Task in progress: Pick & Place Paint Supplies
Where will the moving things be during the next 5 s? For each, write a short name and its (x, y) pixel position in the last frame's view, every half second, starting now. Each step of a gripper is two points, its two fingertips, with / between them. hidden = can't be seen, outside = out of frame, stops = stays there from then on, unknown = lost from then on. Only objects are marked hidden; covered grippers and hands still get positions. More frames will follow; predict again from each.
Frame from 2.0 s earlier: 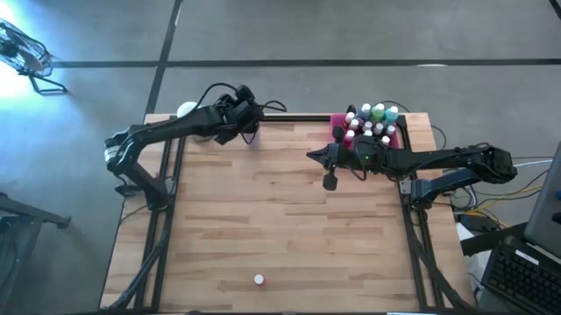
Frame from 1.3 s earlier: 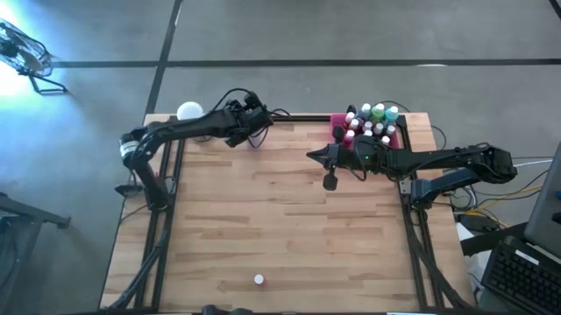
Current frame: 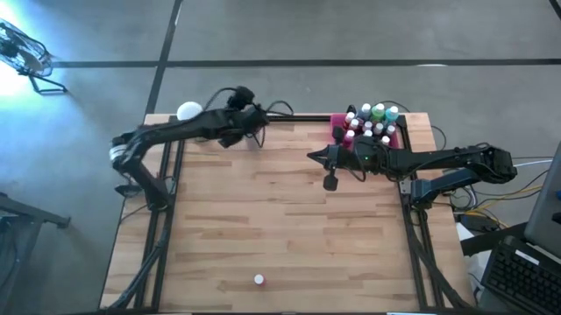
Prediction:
pink paint bottle with white cap: (259, 280) (259, 280) (259, 280) (259, 280) (259, 280) (259, 280) (259, 280) (265, 272) (272, 263) (279, 253) (281, 249)
robot's left gripper: (233, 97)/(229, 104) (259, 156)/(259, 163) (255, 201)/(252, 208) (246, 226)/(238, 240) (252, 246)/(243, 261) (261, 270)/(250, 284) (267, 275)/(256, 288) (270, 273)/(258, 287) (276, 261)/(267, 276) (285, 244)/(279, 261) (287, 236)/(283, 253)
robot's right gripper: (307, 155)/(307, 155) (307, 156)/(307, 156) (308, 158)/(308, 158) (313, 159)/(313, 159) (313, 159)/(313, 159) (313, 159)/(313, 159) (314, 161)/(314, 161) (308, 190)/(308, 190) (318, 232)/(318, 231) (307, 243)/(307, 243) (304, 245)/(304, 245)

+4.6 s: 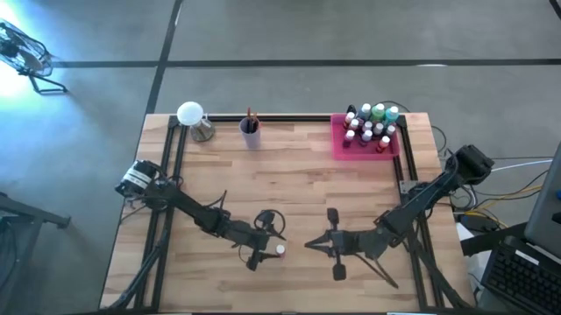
pink paint bottle with white cap: (280, 251) (281, 249) (281, 246) (282, 245) (283, 246) (287, 247) (291, 248) (296, 248) (297, 246) stops
robot's left gripper: (286, 241)/(281, 258) (287, 237)/(283, 253) (290, 241)/(287, 255) (290, 243)/(286, 254) (290, 243)/(287, 253) (295, 244)/(292, 254) (300, 244)/(297, 255) (306, 245)/(303, 256) (307, 242)/(304, 253) (307, 243)/(304, 253) (293, 221)/(291, 239)
robot's right gripper: (306, 245)/(306, 245) (305, 245)/(305, 245) (305, 245)/(305, 245) (302, 250)/(302, 246) (295, 258)/(294, 250) (294, 258)/(293, 246) (293, 257)/(292, 240) (292, 253)/(292, 239) (293, 250)/(293, 241) stops

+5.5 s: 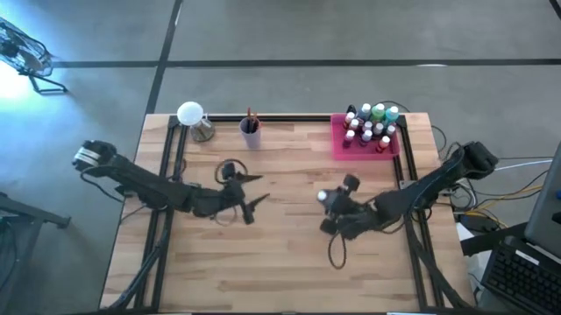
pink paint bottle with white cap: (323, 198) (345, 165) (363, 140) (364, 139) (361, 143) (359, 146) stops
robot's left gripper: (263, 177)/(270, 194) (252, 167)/(260, 184) (252, 165)/(260, 182) (252, 164)/(260, 180) stops
robot's right gripper: (317, 199)/(320, 192) (343, 153)/(348, 150) (357, 135)/(363, 133) (361, 133)/(367, 132) (356, 137)/(362, 136) (355, 142)/(361, 140) (353, 139)/(363, 137) (357, 128)/(369, 125) (334, 153)/(336, 147) (341, 173)/(341, 173) (353, 177)/(353, 177)

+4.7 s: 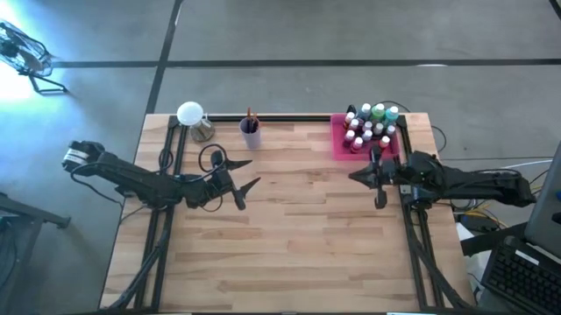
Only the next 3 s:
robot's left gripper: (252, 160)/(260, 177) (252, 161)/(260, 177) (243, 159)/(251, 176) (229, 193)/(224, 212) (225, 189)/(223, 207) stops
robot's right gripper: (348, 176)/(348, 176) (352, 173)/(352, 173) (354, 162)/(354, 162) stops

